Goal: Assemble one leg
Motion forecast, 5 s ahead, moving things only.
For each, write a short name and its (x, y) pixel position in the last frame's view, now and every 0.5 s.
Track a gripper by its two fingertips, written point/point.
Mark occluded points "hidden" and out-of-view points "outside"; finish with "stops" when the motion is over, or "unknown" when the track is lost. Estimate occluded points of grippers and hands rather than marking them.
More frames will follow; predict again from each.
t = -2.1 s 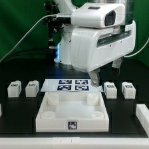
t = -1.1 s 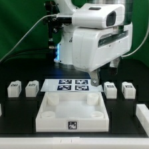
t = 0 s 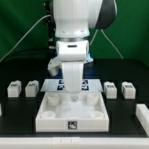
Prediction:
white square tabletop: (73, 112) (73, 112) (72, 114) (72, 114) (91, 118) (105, 121) (110, 123) stops
gripper: (74, 100)/(74, 91) (72, 105)/(73, 95) (72, 101)/(72, 99) (72, 101)/(72, 100) (86, 104)/(86, 103) (103, 108)/(103, 107) (105, 109)/(104, 108) (104, 111)/(103, 106) (105, 115)/(103, 104) (104, 113)/(102, 102) (111, 94)/(118, 86)

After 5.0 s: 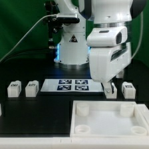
white table leg with tags: (129, 90) (129, 90) (129, 90) (129, 90) (129, 90) (129, 90) (129, 90) (131, 90) (133, 86) (134, 81) (136, 76)
gripper: (111, 94)/(118, 86) (115, 91)/(133, 85) (125, 87)/(148, 84) (126, 84)/outside (127, 83)/outside (124, 90)/(146, 88) (123, 91)/(144, 90) (129, 91)/(138, 91) (129, 91)/(138, 91) (127, 76)/(138, 74) (130, 70)/(142, 69)

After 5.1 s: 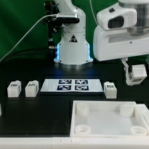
white table leg with tags: (136, 75) (143, 73) (143, 76) (143, 97) (143, 108) (141, 110) (141, 113) (142, 117) (142, 116) stops
gripper: (131, 71)/(143, 70) (141, 61)/outside (138, 64)/outside (138, 85)/outside (137, 96)/outside (134, 98)/(148, 96) (134, 105)/(148, 103) (134, 106)/(148, 104) (126, 108)/outside (125, 108)/outside (129, 103)/outside

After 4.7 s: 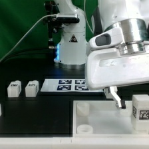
gripper: (125, 108)/outside (129, 106)/outside (127, 107)/outside (133, 110)/outside (135, 110)/outside (131, 109)/(145, 111) (135, 108)/(143, 112) (142, 108)/(146, 113) (134, 105)/outside (128, 107)/outside (129, 112)/outside

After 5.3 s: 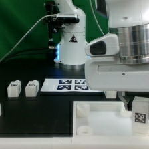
gripper: (134, 111)/outside (139, 109)/outside (147, 108)/outside (138, 106)/outside (127, 109)/outside (127, 110)/outside (136, 109)/outside (142, 107)/(147, 114) (141, 106)/(148, 116) (133, 108)/outside (128, 110)/outside

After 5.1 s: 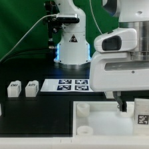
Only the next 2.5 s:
white square tabletop: (111, 123) (111, 123) (111, 123) (110, 122) (107, 121) (106, 122)
white table leg with tags: (143, 118) (143, 118) (142, 118) (142, 118) (137, 118) (136, 118)
gripper: (128, 111)/outside (136, 111)/outside (136, 108)/(147, 113) (139, 106)/(141, 113) (137, 105)/(134, 112) (138, 103)/(135, 117)

